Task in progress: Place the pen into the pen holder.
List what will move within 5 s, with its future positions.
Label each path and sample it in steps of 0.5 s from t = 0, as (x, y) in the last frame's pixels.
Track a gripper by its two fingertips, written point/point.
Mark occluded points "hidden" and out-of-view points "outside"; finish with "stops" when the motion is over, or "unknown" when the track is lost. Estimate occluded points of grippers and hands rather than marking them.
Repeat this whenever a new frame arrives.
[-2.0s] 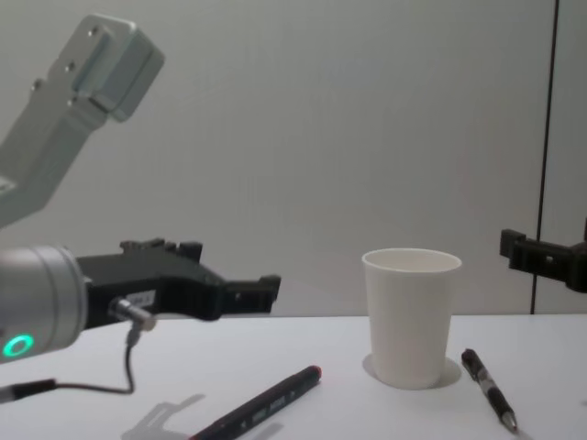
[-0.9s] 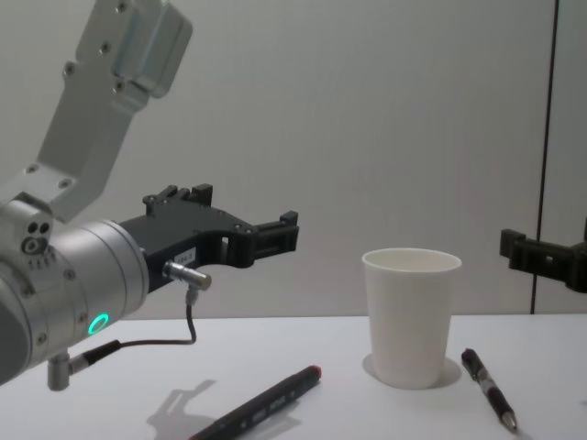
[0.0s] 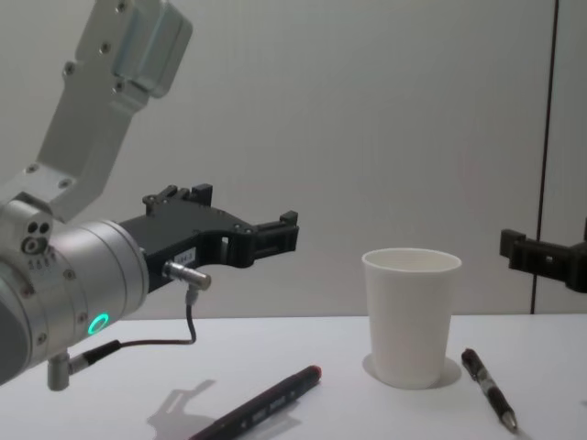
left gripper: (205, 194)/(291, 222) (205, 194)/(291, 222) (203, 200)/(287, 227) (187, 216)/(267, 245) (176, 242)/(253, 274) (179, 275)/(253, 310) (183, 307)/(255, 344) (194, 336)/(267, 370) (212, 358)/(280, 393) (225, 370)/(295, 409) (231, 381)/(302, 420)

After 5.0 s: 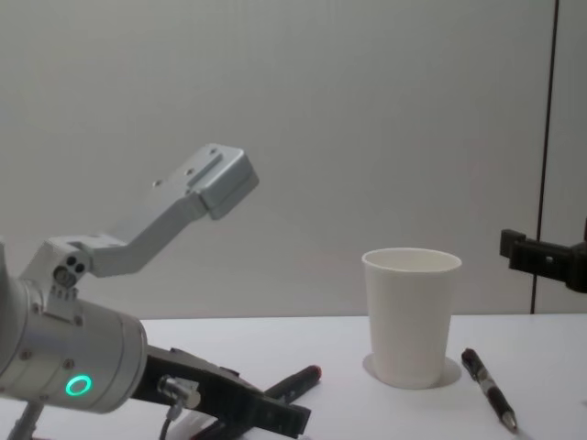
black marker with red ends: (256, 409) (256, 409) (256, 409) (257, 409) (258, 409) (258, 404) (253, 335) (235, 236) (249, 181) (313, 193) (371, 196)
left gripper: (231, 381)/(302, 420) (228, 388)/(301, 423) (228, 390)/(297, 423) (239, 396)/(284, 418) (249, 402)/(270, 413) (250, 399)/(268, 407) (249, 327)/(262, 332) (230, 228)/(244, 232) (241, 176)/(255, 180) (300, 186)/(317, 193) (355, 189)/(374, 197)

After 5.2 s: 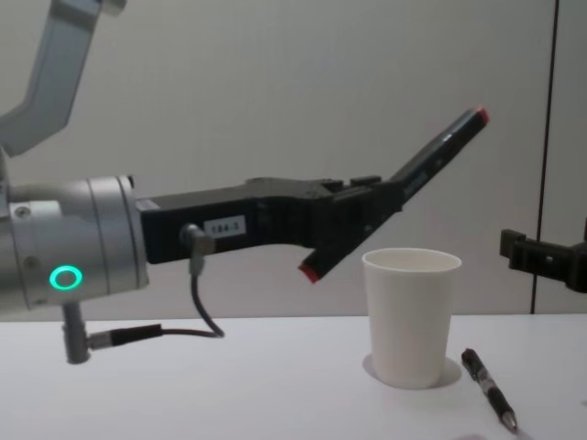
black marker with red ends: (393, 194) (428, 190) (440, 192) stops
left gripper: (376, 188)/(395, 196) (409, 185)/(430, 193) (420, 187)/(441, 195) stops
right gripper: (508, 242)/(585, 229) (508, 242)/(585, 229) (504, 236)/(585, 221) (516, 216)/(585, 209) (539, 199)/(585, 214) (561, 181)/(585, 223) (563, 154)/(584, 226) (532, 138)/(560, 217) (471, 123)/(496, 204) (452, 120)/(482, 203) (447, 122)/(480, 206)

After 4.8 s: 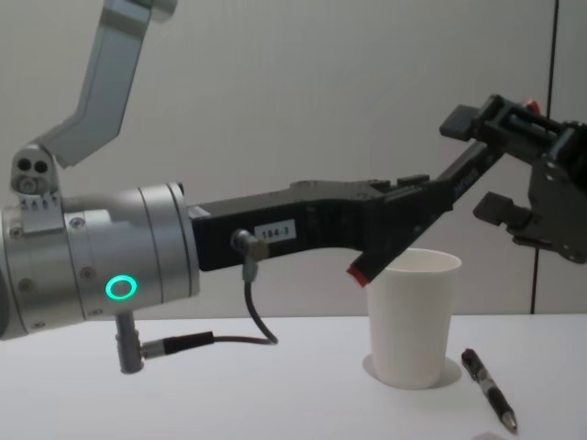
black marker with red ends: (444, 192) (444, 192) (444, 192) (444, 192) (444, 192) (444, 192) (448, 196) (449, 196) (476, 194) (482, 169) (481, 140)
left gripper: (424, 187)/(446, 195) (424, 187)/(446, 195) (424, 187)/(446, 195) (424, 187)/(446, 195) (424, 187)/(446, 196) (425, 189)/(447, 197) (413, 186)/(465, 198) (398, 184)/(478, 200) stops
right gripper: (452, 125)/(484, 208) (439, 119)/(474, 202) (430, 119)/(464, 199) (432, 128)/(461, 194) (438, 144)/(458, 180) (443, 150)/(457, 176) (444, 152)/(458, 177) (444, 152)/(458, 177) (469, 151)/(483, 175) (472, 130)/(486, 148) (467, 103)/(482, 115)

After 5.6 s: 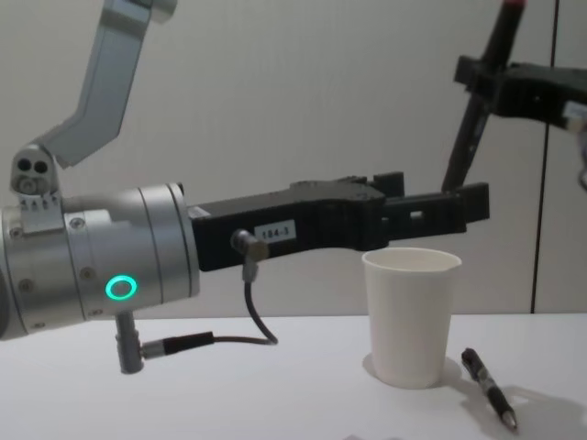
black marker with red ends: (481, 104) (450, 160) (420, 216) (396, 266) (395, 288) (407, 292) (426, 291) (422, 294) (419, 297) stops
left gripper: (395, 184)/(481, 201) (395, 184)/(481, 201) (395, 184)/(481, 201) (395, 184)/(481, 201) (395, 184)/(481, 201) (395, 184)/(481, 201) (395, 184)/(481, 201) (356, 193)/(440, 213) (316, 202)/(400, 224) (278, 203)/(362, 227) (241, 199)/(326, 225)
right gripper: (462, 71)/(478, 74) (436, 113)/(452, 115) (410, 155)/(426, 155) (384, 189)/(407, 187) (358, 192)/(416, 187) (362, 180)/(429, 168) (381, 160)/(453, 149) (419, 186)/(496, 174) (458, 212)/(538, 198) (481, 227)/(562, 213) (495, 235)/(574, 221)

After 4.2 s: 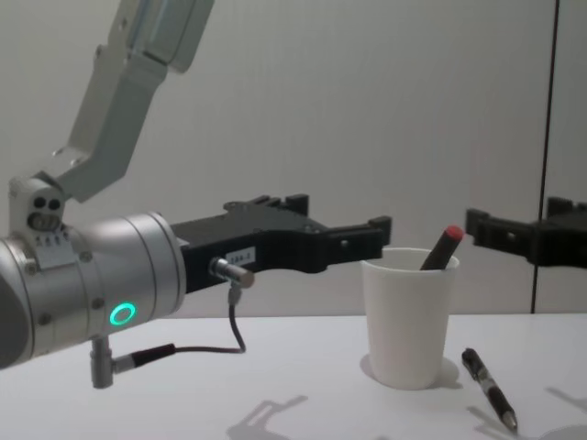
left gripper: (300, 205)/(383, 229) (263, 201)/(348, 226) (227, 197)/(312, 224) (205, 194)/(291, 222) stops
right gripper: (473, 223)/(555, 208) (487, 230)/(567, 216) (500, 238)/(579, 224) (513, 242)/(585, 230) (531, 241)/(585, 232) (536, 239)/(585, 235) (531, 249)/(585, 247) (512, 275)/(584, 274) (493, 304)/(573, 301) (475, 329)/(555, 325) (459, 343)/(538, 338)

